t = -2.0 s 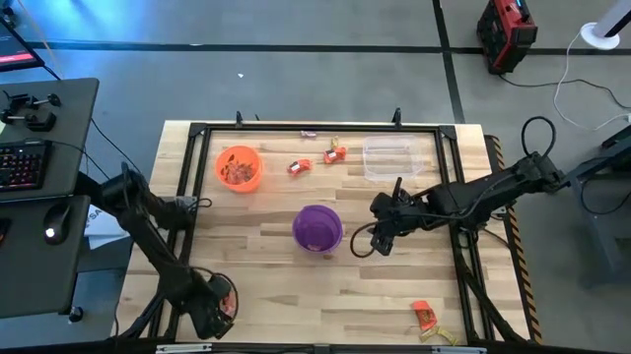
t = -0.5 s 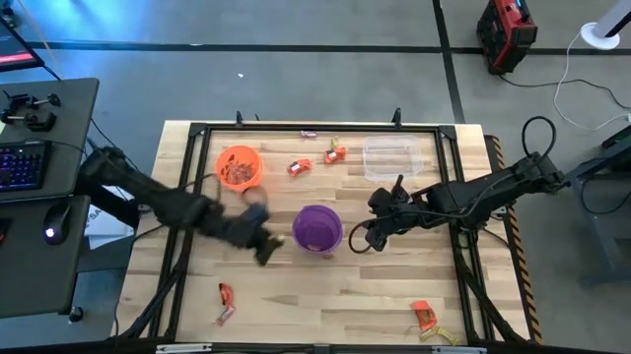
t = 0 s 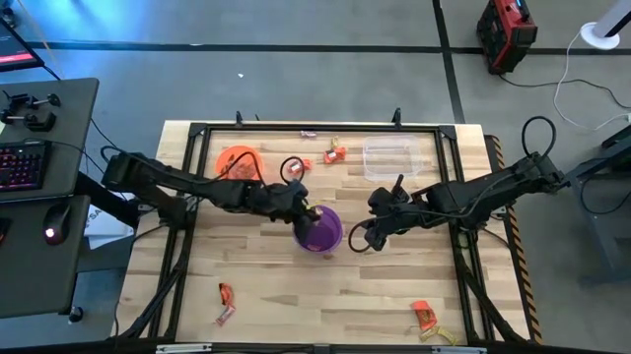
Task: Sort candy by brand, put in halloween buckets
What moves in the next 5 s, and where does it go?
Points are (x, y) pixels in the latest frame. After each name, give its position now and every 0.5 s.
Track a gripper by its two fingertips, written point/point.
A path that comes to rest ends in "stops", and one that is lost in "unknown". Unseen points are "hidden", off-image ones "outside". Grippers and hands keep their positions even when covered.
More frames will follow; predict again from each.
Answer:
small gold wrapped candy: (334, 143) (334, 143) (334, 143) (334, 143) (335, 143) (336, 143) (336, 134) (336, 126) hidden hidden hidden
robot's left gripper: (318, 216)/(320, 218) (295, 197)/(299, 206) (260, 140)/(267, 145) (268, 134)/(276, 137) (268, 130)/(275, 133) (269, 130)/(276, 134) (269, 131)/(275, 134) (263, 127)/(270, 130) (267, 132)/(273, 137) (279, 144)/(283, 146) (285, 160)/(288, 163)
robot's right gripper: (362, 224)/(370, 213) (350, 218)/(359, 210) (331, 160)/(340, 158) (329, 126)/(340, 125) (330, 134)/(341, 132) (329, 141)/(340, 140) (334, 131)/(335, 131) (330, 129)/(330, 129) (316, 209)/(316, 209) (315, 234)/(315, 232) (323, 225)/(323, 211)

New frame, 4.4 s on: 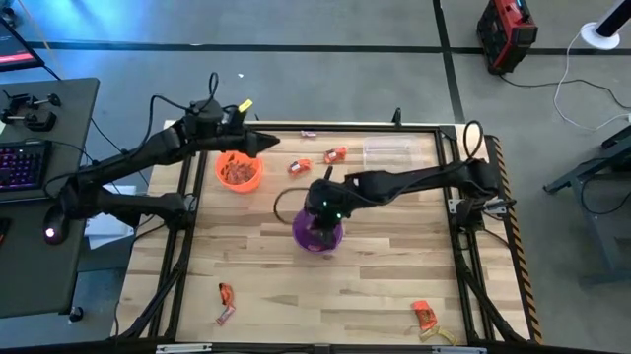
purple wrapped candy: (309, 134) (309, 134) (309, 134) (309, 134) (309, 134) (309, 134) (311, 128) (312, 141) (319, 212) (318, 228) (320, 236)
robot's left gripper: (276, 139)/(279, 141) (285, 163)/(288, 166) (282, 154)/(287, 159) (292, 133)/(298, 137) (296, 134)/(303, 136) (301, 134)/(309, 134) (305, 129)/(305, 130) (312, 134)/(312, 134) (324, 211)/(324, 211) (317, 228)/(319, 229) (316, 230)/(319, 240)
robot's right gripper: (312, 229)/(312, 228) (320, 229)/(320, 217) (358, 200)/(364, 188) (355, 194)/(364, 192) (354, 191)/(362, 189) (355, 188)/(363, 187) (355, 188)/(364, 186) (356, 187)/(365, 185) (377, 203)/(384, 195) stops

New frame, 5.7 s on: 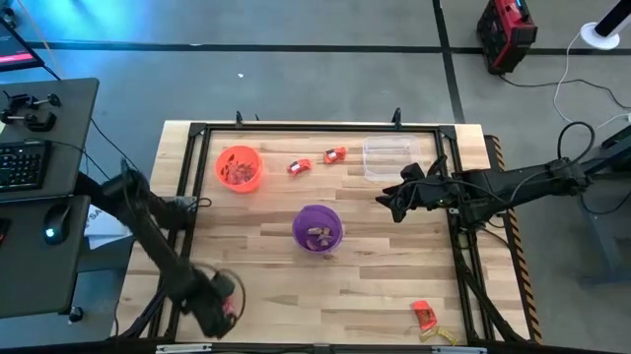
pink wrapped candy: (226, 315) hidden hidden (226, 315) (226, 315) hidden (226, 318) (248, 298) (276, 273) (304, 248) (310, 243)
robot's left gripper: (207, 310)/(216, 320) (211, 318)/(221, 327) (214, 316)/(224, 324) (216, 318)/(217, 319) (216, 316)/(225, 325) (217, 316)/(225, 322) (218, 327)/(218, 328) (277, 248)/(277, 248) (318, 231)/(319, 233) (315, 219)/(319, 225) (282, 175)/(284, 184)
robot's right gripper: (376, 198)/(383, 192) (377, 198)/(383, 192) (378, 199)/(384, 192) (378, 199)/(384, 192) (379, 199)/(386, 192) (379, 199)/(386, 192) (380, 199)/(387, 192) (380, 196)/(387, 189) (376, 183)/(383, 178) (370, 195)/(374, 190) (383, 289)/(387, 281)

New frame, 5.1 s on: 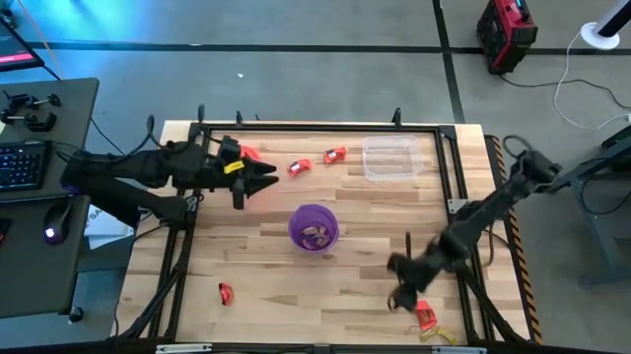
gold wrapped candy: (429, 333) hidden hidden hidden hidden (352, 262) (316, 235) (310, 236) stops
robot's left gripper: (277, 170)/(279, 178) (277, 172)/(281, 181) (278, 172)/(281, 182) (278, 172)/(281, 181) (278, 172)/(281, 181) (278, 172)/(281, 181) (278, 170)/(282, 178) (278, 170)/(281, 179) (278, 170)/(281, 180) (300, 204)/(302, 213) (304, 204)/(306, 212)
robot's right gripper: (394, 306)/(398, 297) (426, 337)/(435, 328) (429, 334)/(440, 327) (436, 332)/(437, 331) (441, 328)/(441, 328) (348, 258)/(348, 258) (312, 225)/(312, 225) (315, 234)/(319, 225) (342, 238)/(347, 227) (395, 274)/(403, 265) (442, 323)/(451, 314)

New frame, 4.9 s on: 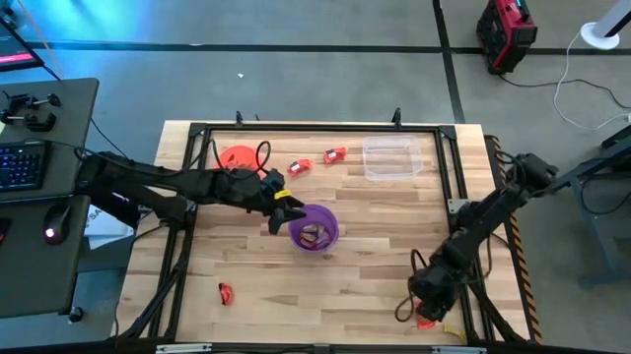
yellow wrapped candy: (454, 331) (454, 331) (454, 331) (454, 331) hidden hidden (316, 231) stops
robot's left gripper: (304, 206)/(306, 214) (304, 201)/(307, 209) (304, 200)/(307, 208) (303, 201)/(306, 209) (303, 201)/(306, 209) (303, 199)/(306, 207) (303, 199)/(306, 206) (303, 199)/(307, 206) (261, 269)/(261, 279) (221, 279)/(219, 292) (224, 280)/(223, 292)
robot's right gripper: (439, 321)/(447, 312) (448, 331)/(456, 321) (445, 332)/(454, 322) (453, 330)/(456, 326) (447, 326)/(447, 326) (385, 262)/(385, 262) (321, 223)/(321, 223) (318, 229)/(322, 218) (338, 213)/(345, 198) stops

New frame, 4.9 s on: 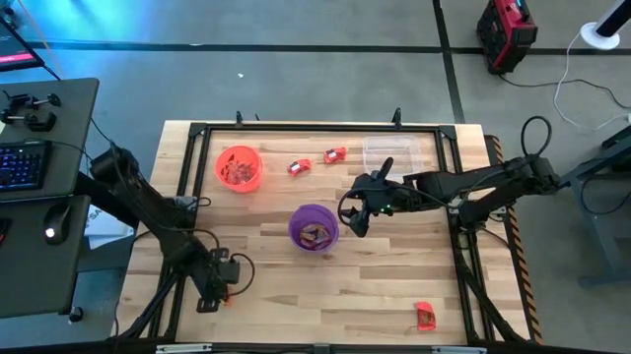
narrow orange wrapped candy: (225, 293) (237, 271) (248, 249) (260, 227) (340, 164) (373, 143) (377, 143) (372, 154) stops
robot's left gripper: (226, 284)/(224, 296) (223, 277)/(222, 289) (222, 288)/(222, 288) (255, 224)/(255, 224) (334, 154)/(334, 154) (368, 141)/(368, 141) (365, 140)/(369, 148) (319, 134)/(322, 142) (278, 125)/(284, 132) (274, 123)/(279, 131) (273, 130)/(279, 138)
robot's right gripper: (340, 211)/(347, 197) (340, 211)/(347, 197) (341, 212)/(348, 198) (362, 163)/(372, 151) (374, 139)/(386, 130) (365, 139)/(378, 132) (361, 140)/(375, 134) (362, 157)/(374, 149) (328, 155)/(339, 148) (325, 151)/(337, 146) (328, 160)/(338, 154)

